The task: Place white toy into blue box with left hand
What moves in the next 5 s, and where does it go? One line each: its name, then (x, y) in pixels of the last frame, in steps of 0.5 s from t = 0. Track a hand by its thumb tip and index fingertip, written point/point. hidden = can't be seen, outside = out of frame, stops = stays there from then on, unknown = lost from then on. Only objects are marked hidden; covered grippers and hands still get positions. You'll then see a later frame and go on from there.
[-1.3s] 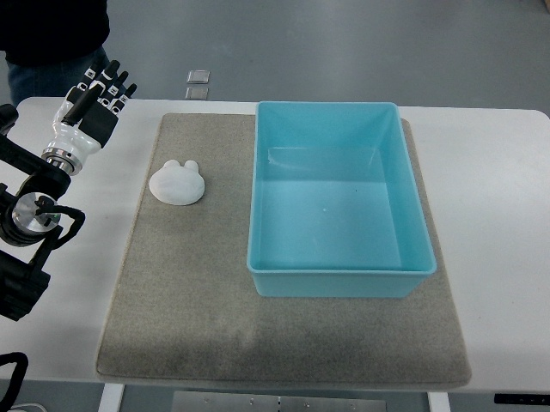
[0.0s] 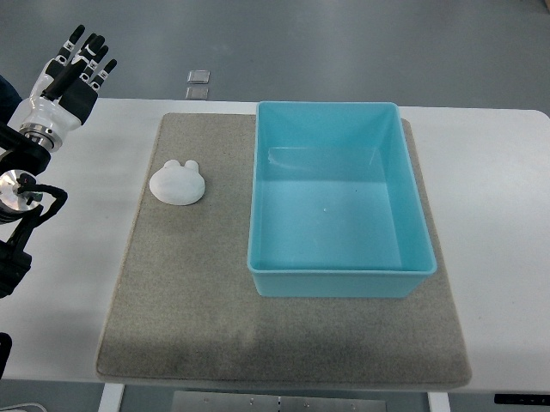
white bunny toy: (177, 184) (177, 184) (177, 184) (177, 184) (177, 184) (177, 184) (177, 184) (176, 184) (179, 177) (207, 178) (264, 205)
left robot hand: (102, 38)/(82, 27) (120, 60)/(101, 30) (138, 81)/(121, 33) (156, 103)/(141, 37) (168, 141)/(177, 70) (161, 176)/(189, 108) (159, 202)/(196, 139) (163, 208)/(195, 160) (170, 190)/(191, 163) (203, 184)/(219, 163) (257, 211)/(277, 190)

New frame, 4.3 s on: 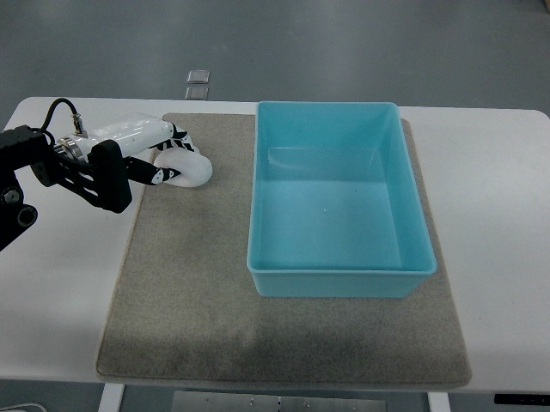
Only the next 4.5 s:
white bunny toy: (183, 167) (240, 193) (297, 220) (345, 231) stops
left robot hand: (180, 173)/(194, 151) (234, 199)/(252, 179) (288, 226)/(310, 206) (318, 241)/(368, 195) (312, 183)/(339, 89) (233, 59)/(206, 1) (165, 51)/(141, 19) (107, 53)/(95, 43) (106, 70)/(94, 63) (106, 70)/(95, 64)

